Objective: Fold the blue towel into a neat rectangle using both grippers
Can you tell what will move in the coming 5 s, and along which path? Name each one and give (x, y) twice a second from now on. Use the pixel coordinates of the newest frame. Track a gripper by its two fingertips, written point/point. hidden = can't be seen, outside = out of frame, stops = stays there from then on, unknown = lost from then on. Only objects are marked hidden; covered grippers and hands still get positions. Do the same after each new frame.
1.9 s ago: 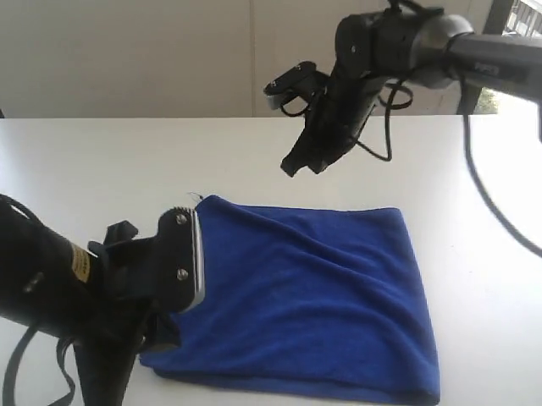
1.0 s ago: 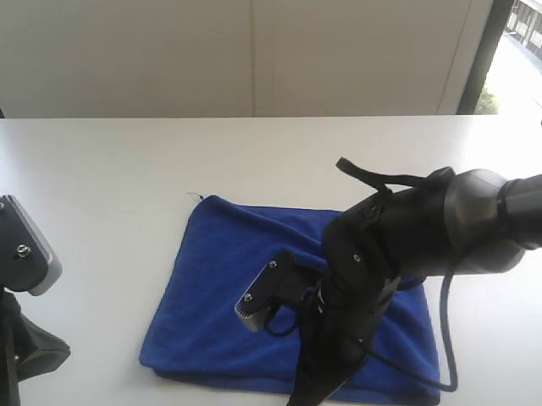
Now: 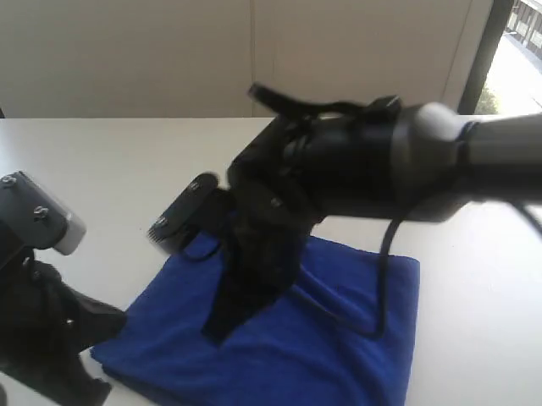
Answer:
blue towel: (279, 326) (278, 326) (276, 326) (217, 328) (158, 330) (158, 330) (158, 331) (162, 330) (164, 328) (169, 326) (172, 324)
robot's left gripper: (137, 251)/(140, 253) (280, 252)/(283, 254) (291, 294)/(294, 296) (197, 300)/(199, 303) (166, 269)/(169, 271) (174, 320)/(177, 322) (162, 340)/(165, 342) (160, 303)/(163, 305) (162, 273)/(165, 274) (165, 290)/(168, 291) (164, 292)/(167, 294)
robot's right gripper: (258, 290)/(258, 290) (388, 260)/(388, 260) (402, 246)/(402, 246) (387, 255)/(387, 255) (290, 261)/(291, 261) (232, 302)/(232, 302) (261, 303)/(261, 303) (261, 278)/(261, 278) (216, 248)/(216, 248) (222, 253)/(222, 253) (237, 247)/(237, 247)

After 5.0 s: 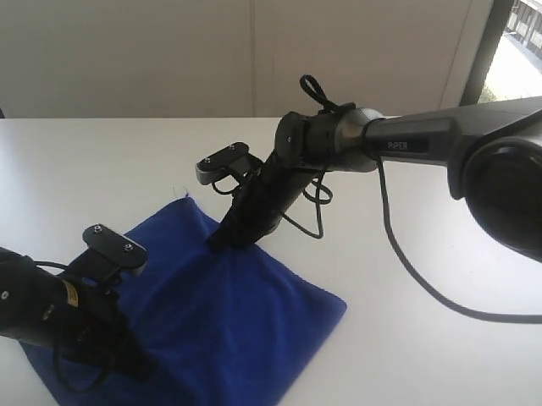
blue towel: (172, 324) (173, 325) (185, 311) (222, 309) (226, 307) (218, 306) (226, 303) (242, 299) (264, 298) (285, 297) (298, 296)
robot's left gripper: (164, 292)/(167, 294) (134, 257)/(137, 258) (137, 229)/(139, 230) (235, 196)/(238, 197) (175, 206)/(177, 208) (112, 192)/(115, 193) (105, 256)/(109, 257) (105, 260)/(108, 261) (104, 261)/(108, 263) (106, 260)/(110, 262) (215, 258)/(218, 260)
robot's right gripper: (237, 247)/(237, 247) (238, 198)/(238, 197) (268, 211)/(268, 211) (304, 251)/(304, 251) (301, 251)/(302, 251) (281, 207)/(281, 207) (271, 229)/(271, 229) (315, 231)/(315, 231) (366, 240)/(366, 240) (391, 213)/(391, 213) (378, 220)/(378, 220)

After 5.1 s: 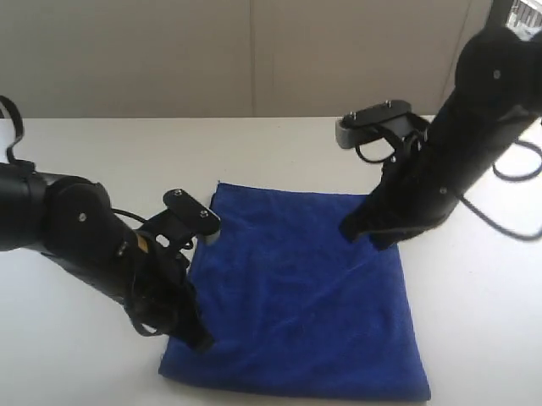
robot's left gripper: (227, 256)/(230, 258) (219, 301)/(221, 303) (209, 327)/(211, 329) (206, 304)/(208, 307) (179, 200)/(182, 202) (95, 315)/(98, 317) (76, 301)/(79, 304) (76, 301)/(79, 303) (119, 214)/(122, 215) (180, 129)/(183, 130) (200, 124)/(202, 123)
robot's right gripper: (374, 248)/(374, 248) (354, 331)/(354, 331) (370, 356)/(370, 356) (381, 368)/(381, 368) (412, 356)/(412, 356) (307, 212)/(307, 212) (285, 231)/(285, 231) (274, 230)/(274, 230) (303, 154)/(303, 154) (414, 250)/(414, 250) (418, 259)/(418, 259)

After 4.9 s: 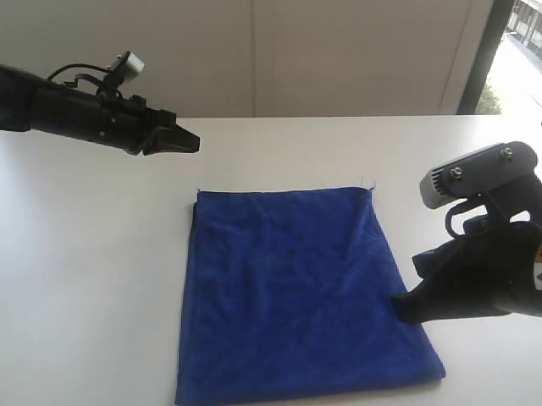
blue towel: (296, 299) (296, 299) (296, 299) (296, 299) (296, 299) (296, 299) (295, 296) (291, 292) (286, 289) stops
robot's left gripper: (197, 117)/(199, 117) (197, 150)/(216, 149) (192, 158)/(212, 159) (192, 154)/(212, 155) (194, 159)/(215, 160) (198, 157)/(213, 157) (205, 152)/(207, 152) (201, 135)/(203, 136) (178, 127)/(198, 132) (186, 90)/(213, 100) (203, 114)/(205, 116)
robot's right gripper: (421, 263)/(421, 263) (415, 265)/(416, 265) (414, 266)/(414, 266) (414, 266)/(414, 266) (414, 266)/(414, 266) (414, 266)/(414, 266) (414, 266)/(414, 266) (414, 266)/(414, 266) (414, 266)/(414, 266) (414, 265)/(414, 265) (454, 272)/(454, 272)

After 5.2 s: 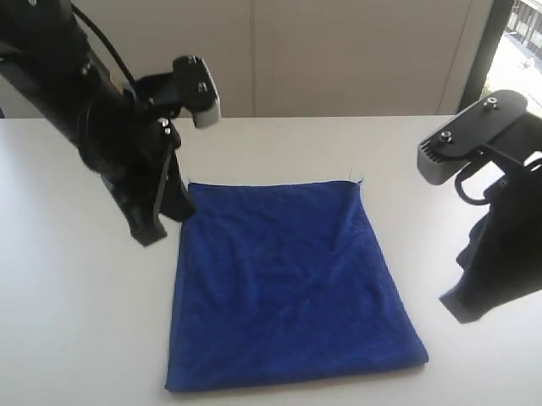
blue towel: (285, 288) (285, 288) (285, 288) (285, 288) (285, 288) (285, 288) (285, 288) (285, 288) (285, 288) (285, 288) (280, 303)
robot's left gripper: (204, 153)/(206, 156) (183, 299)/(184, 303) (205, 283)/(209, 303) (211, 298)/(219, 357) (228, 292)/(233, 352) (228, 298)/(230, 358) (231, 303)/(233, 354) (231, 312)/(233, 344) (229, 317)/(230, 349) (229, 317)/(230, 350) (226, 335)/(226, 344)
robot's right gripper: (469, 267)/(469, 267) (399, 298)/(399, 292) (407, 348)/(395, 307) (412, 367)/(395, 314) (423, 384)/(402, 330) (412, 381)/(393, 327) (409, 375)/(392, 327) (407, 369)/(395, 334) (412, 376)/(401, 342) (405, 367)/(400, 349) (410, 368)/(410, 366)

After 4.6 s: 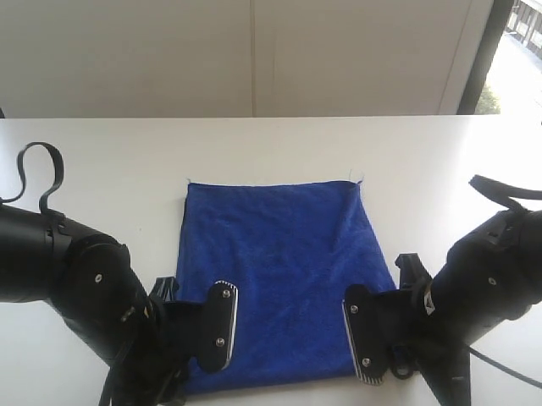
blue towel: (285, 288) (278, 307) (272, 326) (269, 318) (266, 302) (265, 288) (267, 277) (269, 270) (269, 273) (273, 273) (275, 273)
robot's left gripper: (229, 317)/(230, 350) (222, 342)/(222, 348) outside (191, 353)/(191, 359) (204, 264)/(205, 270) (192, 211)/(194, 216) (188, 184)/(190, 189) (191, 174)/(193, 178) (201, 186)/(203, 190) (191, 152)/(217, 201) (181, 121)/(205, 146)
robot's right gripper: (405, 365)/(401, 352) (416, 374)/(415, 372) outside (426, 370)/(425, 368) (391, 273)/(391, 272) (381, 247)/(381, 246) (369, 220)/(369, 219) (360, 214)/(360, 213) (356, 227)/(356, 226) (366, 235)/(376, 188) (356, 171)/(392, 140)

